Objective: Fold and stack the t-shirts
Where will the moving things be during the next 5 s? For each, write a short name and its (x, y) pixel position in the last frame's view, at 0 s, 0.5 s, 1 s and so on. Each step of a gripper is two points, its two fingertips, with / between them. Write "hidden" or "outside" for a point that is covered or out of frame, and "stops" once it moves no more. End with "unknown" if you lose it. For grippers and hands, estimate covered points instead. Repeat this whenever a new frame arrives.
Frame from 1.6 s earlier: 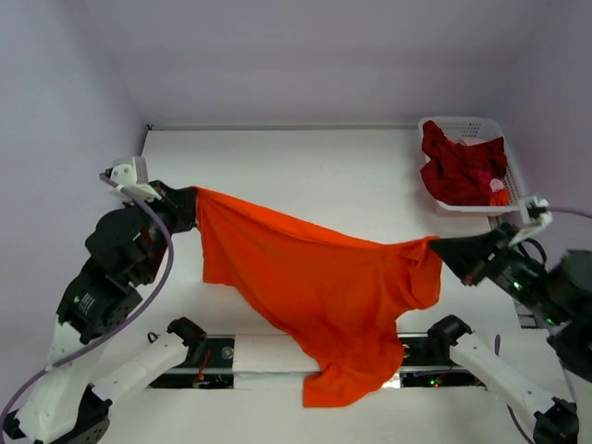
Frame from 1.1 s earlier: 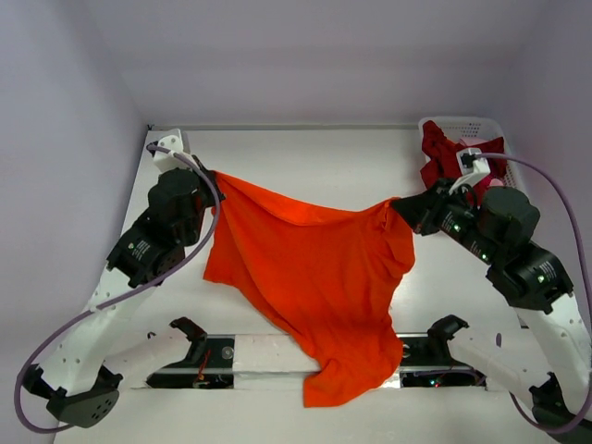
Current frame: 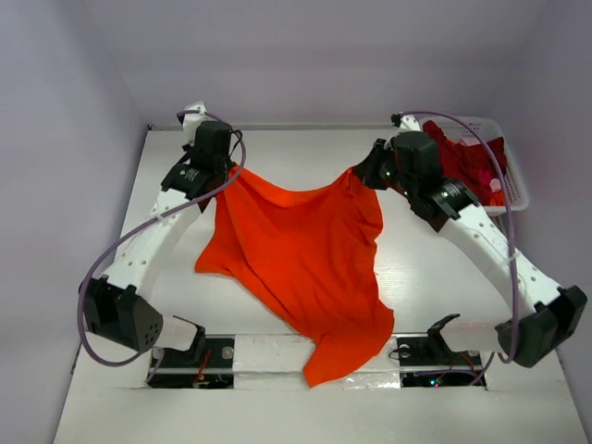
orange t-shirt: (302, 263) (301, 256) (300, 250) (300, 243) stops
robot's left gripper: (215, 158)/(216, 157) (217, 155)/(218, 154) (224, 153)/(225, 153) (219, 153)/(219, 153) (223, 149)/(224, 148) stops
robot's right gripper: (357, 167)/(357, 167) (362, 158)/(362, 158) (358, 159)/(358, 159) (362, 145)/(362, 145) (364, 152)/(371, 156) (363, 144)/(376, 149) (349, 166)/(359, 168) (350, 160)/(360, 163) (353, 167)/(363, 170) stops

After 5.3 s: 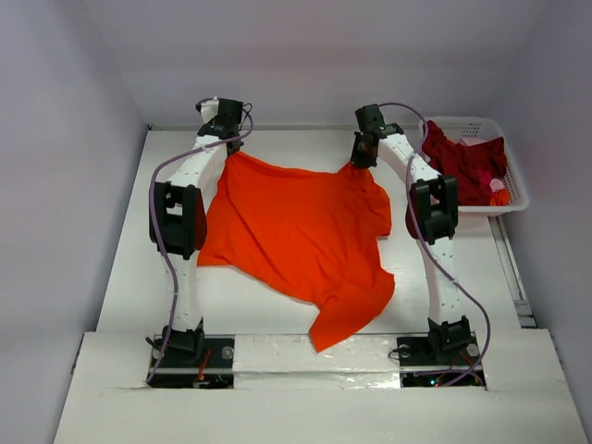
orange t-shirt: (300, 240) (300, 240) (300, 239) (300, 239) (300, 239) (300, 239) (300, 239) (300, 239) (299, 238) (293, 232) (279, 201)
robot's left gripper: (225, 151)/(226, 150) (223, 151)/(224, 150) (221, 151)/(222, 151) (211, 165)/(230, 153) (210, 161)/(221, 152) (216, 160)/(227, 152) (216, 160)/(224, 154) (217, 159)/(219, 158) (216, 158)/(217, 157) (199, 138)/(200, 138) (181, 108)/(181, 107)
robot's right gripper: (357, 167)/(357, 167) (364, 169)/(364, 169) (383, 147)/(383, 147) (379, 155)/(379, 155) (378, 154)/(378, 154) (377, 153)/(377, 153) (377, 153)/(377, 153) (376, 153)/(376, 153) (376, 153)/(376, 153) (378, 146)/(378, 146) (384, 118)/(384, 118)

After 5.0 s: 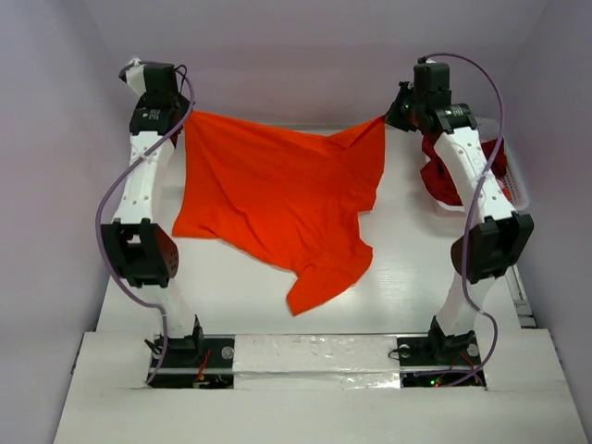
orange t-shirt: (279, 201) (281, 189) (292, 259) (379, 427) (298, 350) (311, 262) (303, 252) (298, 244) (297, 243) (293, 235) (294, 234)
robot's left gripper: (181, 108)/(181, 107) (142, 110)/(143, 109) (84, 202)/(85, 202) outside (137, 186)/(138, 185) (175, 155)/(176, 154) (188, 153)/(189, 152) (198, 140)/(198, 140) (205, 142)/(205, 142) (209, 119)/(210, 119) (210, 137)/(211, 137)
robot's right gripper: (384, 118)/(384, 118) (411, 138)/(411, 138) (503, 245)/(503, 245) outside (491, 235)/(491, 235) (416, 174)/(416, 174) (381, 150)/(381, 150) (365, 136)/(365, 136) (372, 138)/(372, 138) (367, 139)/(367, 139) (371, 129)/(371, 129)

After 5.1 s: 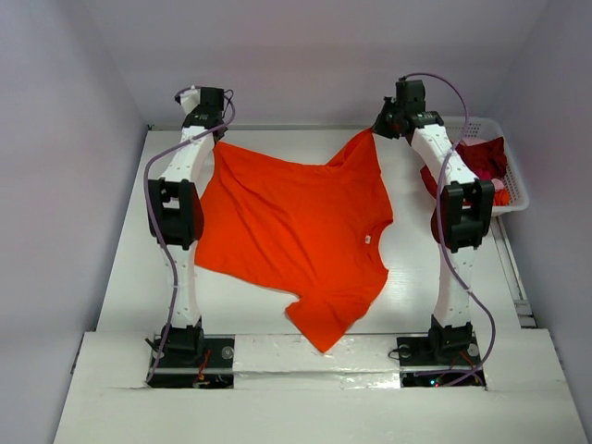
orange t-shirt: (294, 234) (294, 239) (294, 239) (293, 240) (292, 242) (292, 245) (292, 247) stops
robot's left gripper: (209, 138)/(210, 138) (200, 153)/(201, 152) (201, 158)/(202, 157) (194, 159)/(195, 159) (193, 159)/(194, 159) (193, 162)/(194, 161) (193, 162)/(193, 162) (194, 171)/(195, 171) (194, 176)/(194, 175) (192, 175)/(193, 174) (190, 173)/(191, 172)
robot's right gripper: (372, 130)/(372, 130) (374, 147)/(374, 147) (376, 152)/(376, 152) (377, 165)/(377, 165) (381, 164)/(381, 164) (384, 177)/(384, 177) (385, 187)/(385, 187) (385, 197)/(385, 197) (385, 206)/(385, 206) (386, 207)/(386, 207) (387, 211)/(387, 211)

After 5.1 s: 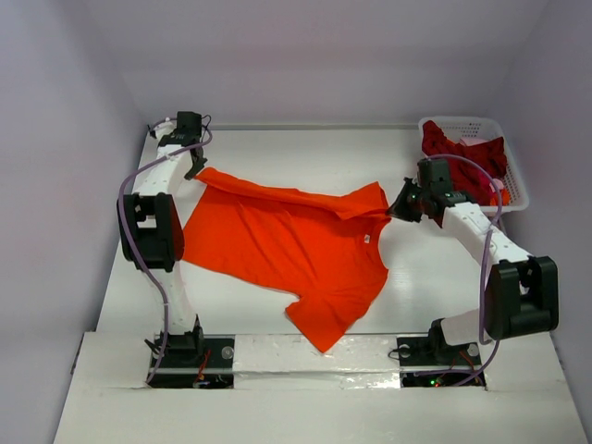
robot's left gripper: (190, 175)/(191, 174) (190, 182)/(191, 181) (191, 185)/(192, 185) (193, 202)/(194, 201) (186, 209)/(202, 197) (194, 170)/(195, 170) (228, 177)/(228, 176) (228, 188)/(229, 188) (229, 191)/(230, 191) (223, 190)/(224, 190) (219, 193)/(220, 192)
robot's right gripper: (387, 212)/(387, 212) (387, 219)/(387, 219) (383, 231)/(383, 231) (378, 245)/(378, 245) (370, 242)/(387, 251) (384, 219)/(384, 219) (367, 215)/(367, 215) (355, 229)/(355, 229) (355, 237)/(355, 237) (354, 238)/(354, 238) (346, 229)/(346, 229)

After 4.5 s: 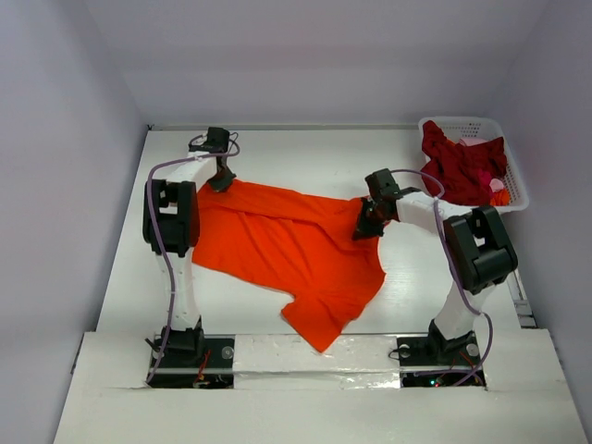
orange t-shirt: (287, 253) (286, 247) (285, 241) (288, 235) (290, 232) (293, 229) stops
robot's left gripper: (223, 191)/(224, 190) (218, 193)/(219, 193) (208, 195)/(209, 195) (208, 199)/(208, 198) (207, 201)/(208, 200) (205, 193)/(205, 192) (206, 192)/(207, 192) (208, 190)/(208, 190) (208, 190)/(208, 190) (210, 190)/(211, 190) (221, 188)/(221, 188)
robot's right gripper: (353, 238)/(353, 238) (345, 228)/(345, 228) (347, 215)/(347, 215) (351, 202)/(351, 202) (352, 197)/(352, 197) (359, 191)/(359, 191) (359, 183)/(359, 183) (357, 176)/(357, 176) (333, 179)/(333, 179) (344, 198)/(344, 198) (350, 195)/(350, 195)

